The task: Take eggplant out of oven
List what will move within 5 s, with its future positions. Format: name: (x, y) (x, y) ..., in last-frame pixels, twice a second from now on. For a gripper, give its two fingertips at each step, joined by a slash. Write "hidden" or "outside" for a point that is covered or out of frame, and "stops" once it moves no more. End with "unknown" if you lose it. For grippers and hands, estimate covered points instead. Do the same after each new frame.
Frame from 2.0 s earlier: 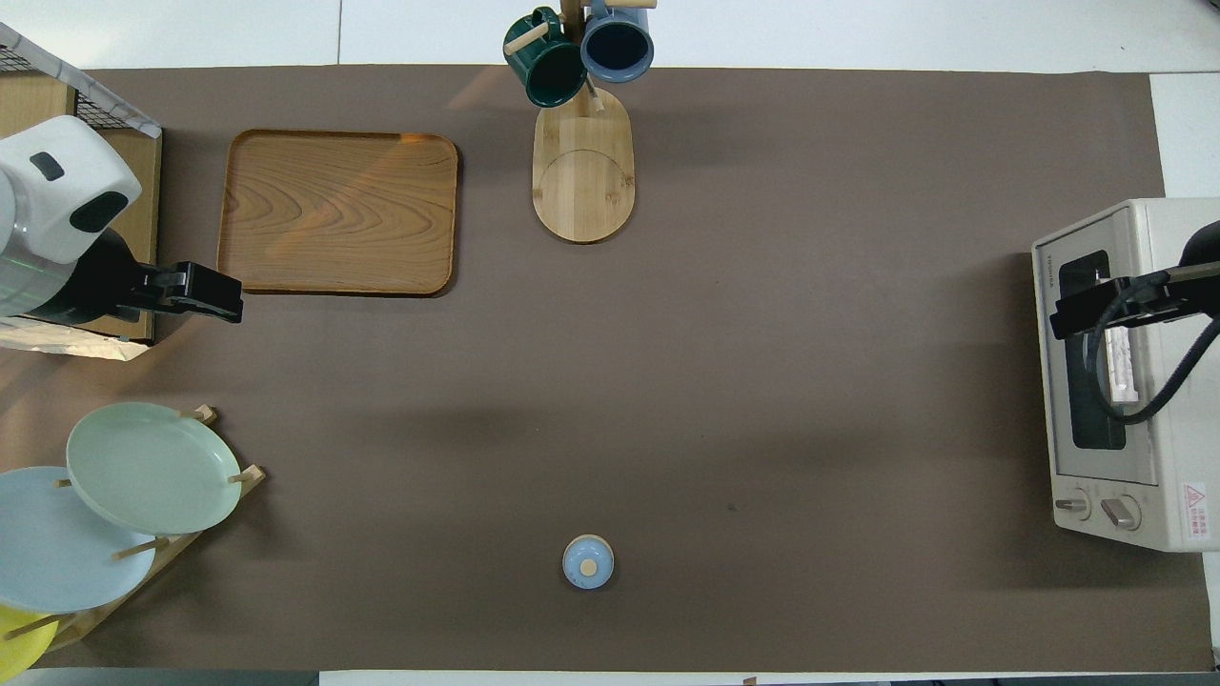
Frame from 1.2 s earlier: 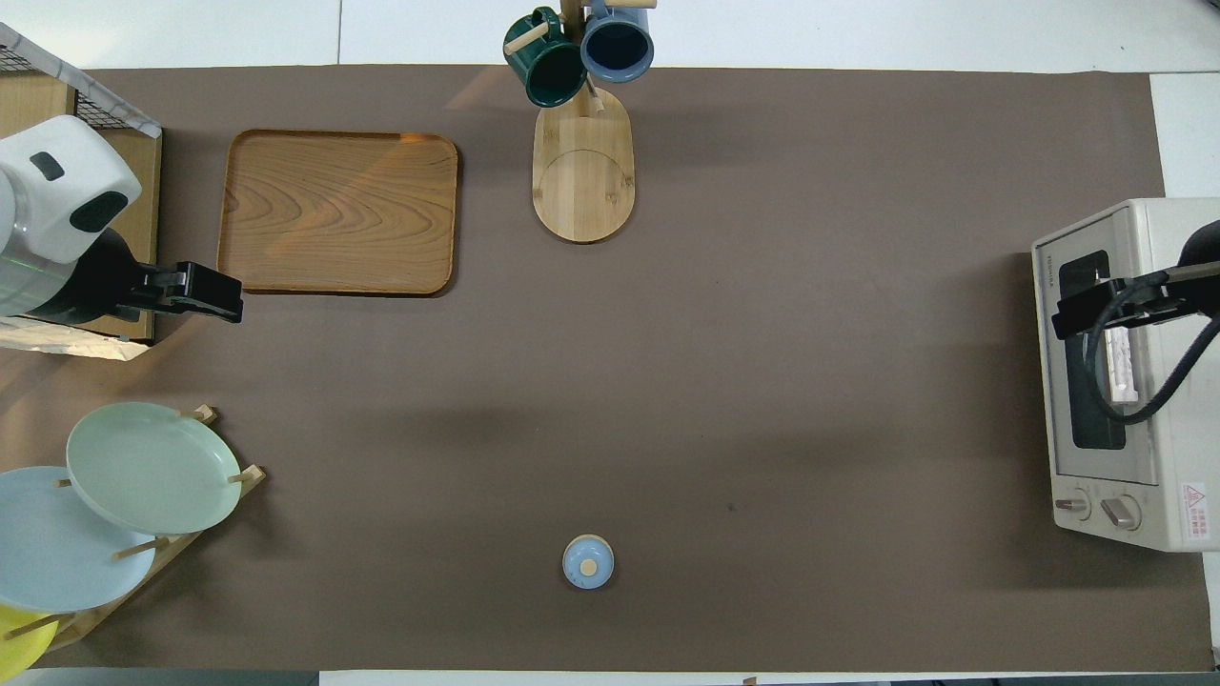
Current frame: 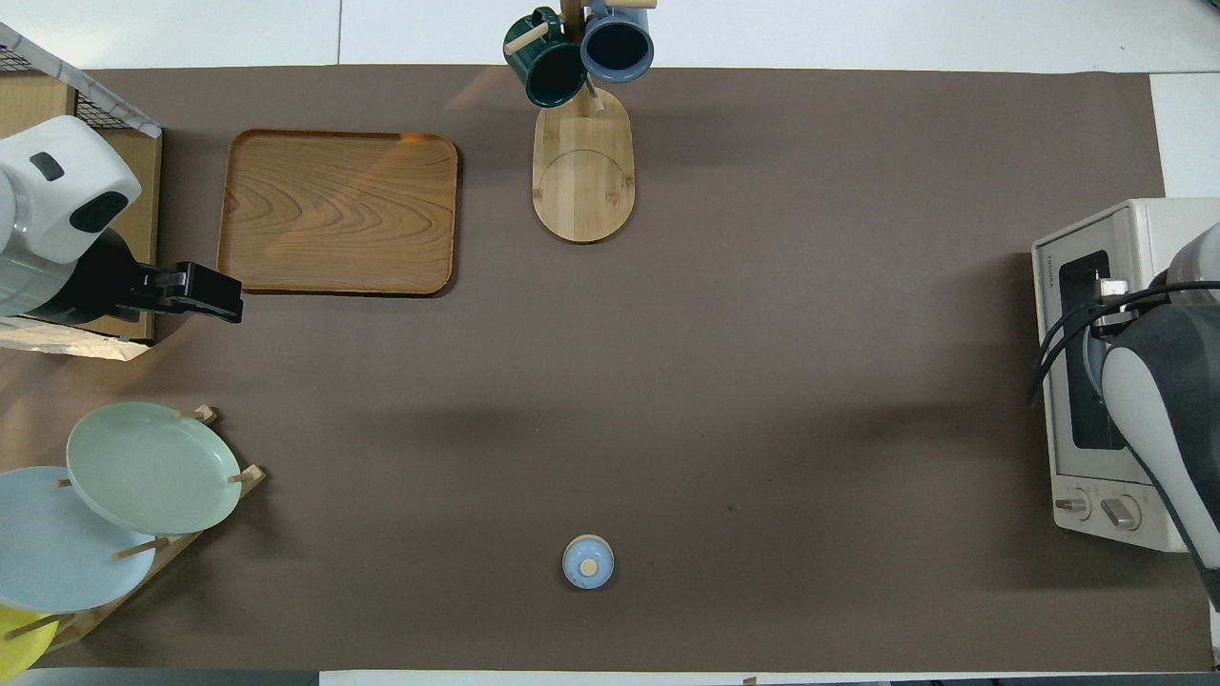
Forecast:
toaster oven door: (1096, 345) (1095, 345) (1085, 345) (1043, 349) (1017, 353) (997, 357) stops
robot's right gripper: (1130, 338)/(1129, 338) (1128, 344)/(1127, 344) (1103, 343)/(1102, 343) (1017, 344)/(1016, 344) (960, 345)/(959, 345) (925, 349)/(924, 349) (911, 351)/(911, 352) (870, 349)/(870, 349) (936, 333)/(887, 334) (1027, 341)/(972, 347) (1032, 354)/(989, 360)

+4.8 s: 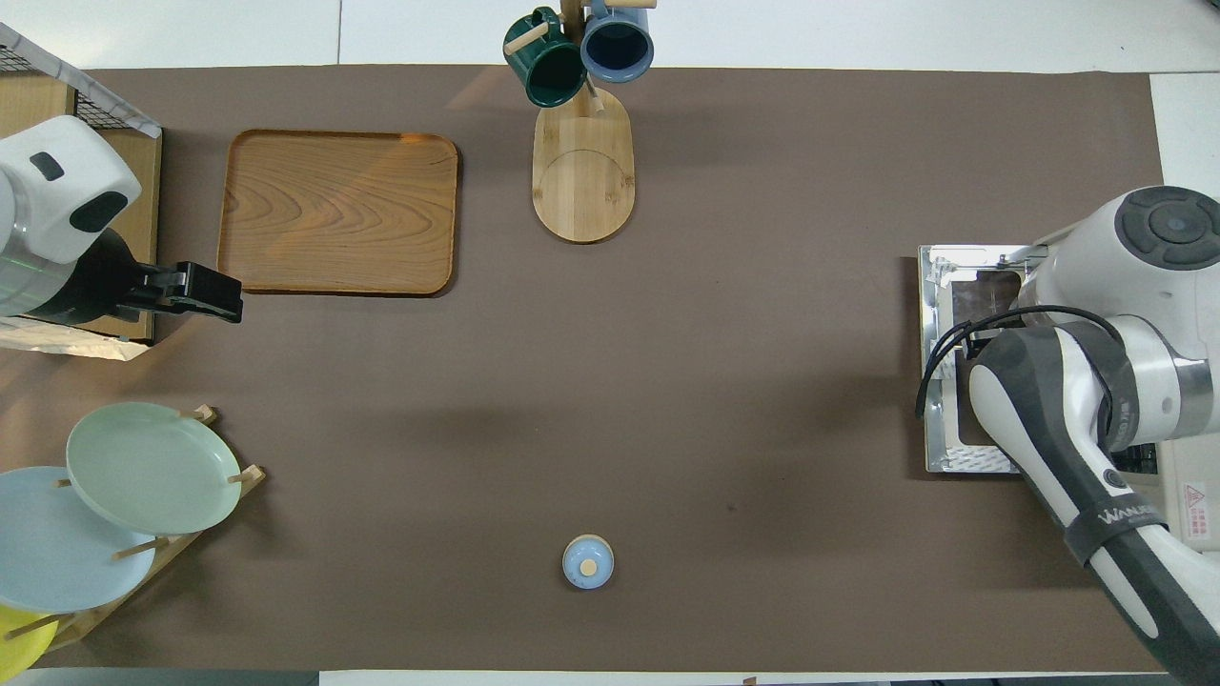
light blue plate: hidden hidden hidden (726, 360) (630, 384) (605, 392) stops
dark purple eggplant: hidden hidden hidden (753, 353) (653, 378) hidden hidden (629, 393) stops
robot's left gripper: (229, 307)/(132, 307) (229, 307)/(132, 307) (229, 307)/(132, 307) (229, 307)/(132, 307) (229, 307)/(132, 307) (229, 307)/(132, 307) (229, 307)/(132, 307) (243, 304)/(145, 303) (459, 324)/(370, 329) (620, 360)/(546, 364) (647, 378)/(579, 381)
robot's right gripper: (1034, 347)/(981, 353) (1019, 358)/(1010, 360) (898, 343)/(896, 344) (674, 368)/(671, 368) (549, 388)/(547, 388) (545, 370)/(509, 364) (684, 323)/(677, 323) (846, 328)/(846, 328) (889, 361)/(888, 361) (909, 369)/(909, 369) (917, 369)/(917, 369)

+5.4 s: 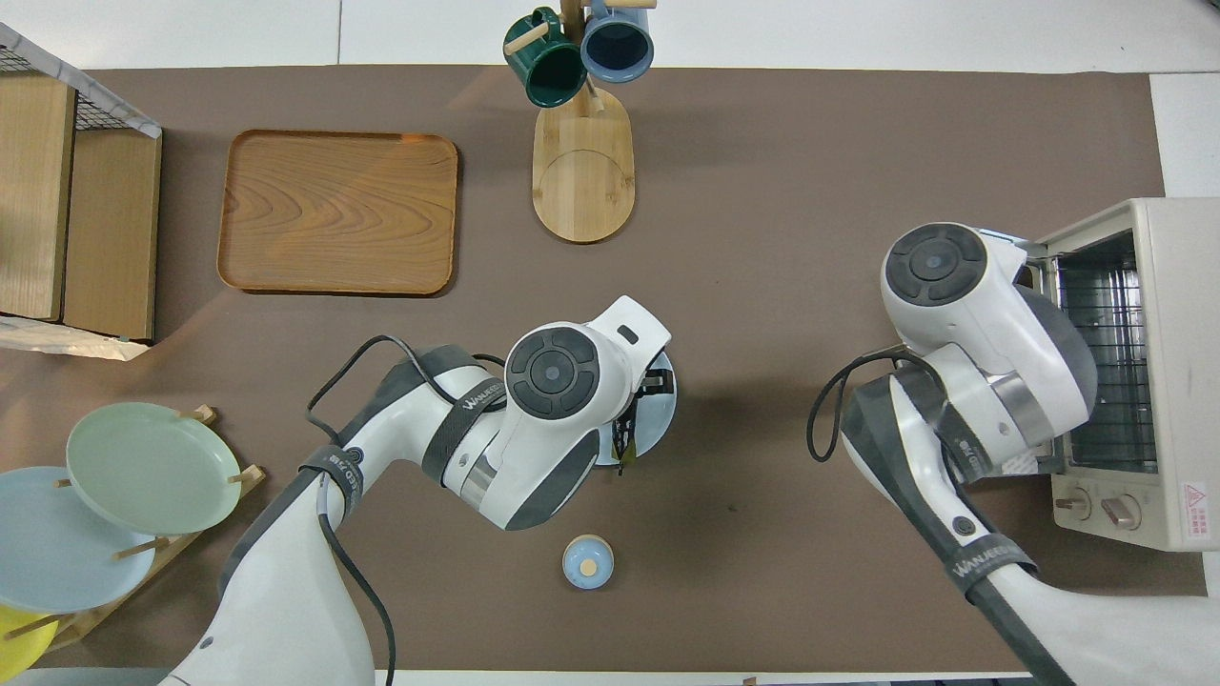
toaster oven door: (1012, 353) (1093, 345) stops
dark purple eggplant: (629, 393) (628, 393) (621, 388) (558, 340) (385, 240) (334, 208) stops
robot's left gripper: (645, 379)/(580, 383) (649, 391)/(587, 392) (628, 391)/(603, 391) (577, 338)/(553, 340) (391, 239)/(367, 243) (332, 200)/(310, 204) (335, 205)/(312, 209) (324, 175)/(253, 186) (229, 187)/(136, 201) (213, 292)/(114, 306) (213, 300)/(113, 311)
robot's right gripper: (961, 363)/(960, 363) (1109, 358)/(1108, 358) (1129, 385)/(1120, 386) (1176, 359)/(1105, 364) (1185, 307)/(1080, 317) (1176, 305)/(1072, 316) (1162, 298)/(1057, 306) (1185, 299)/(1079, 305) stops

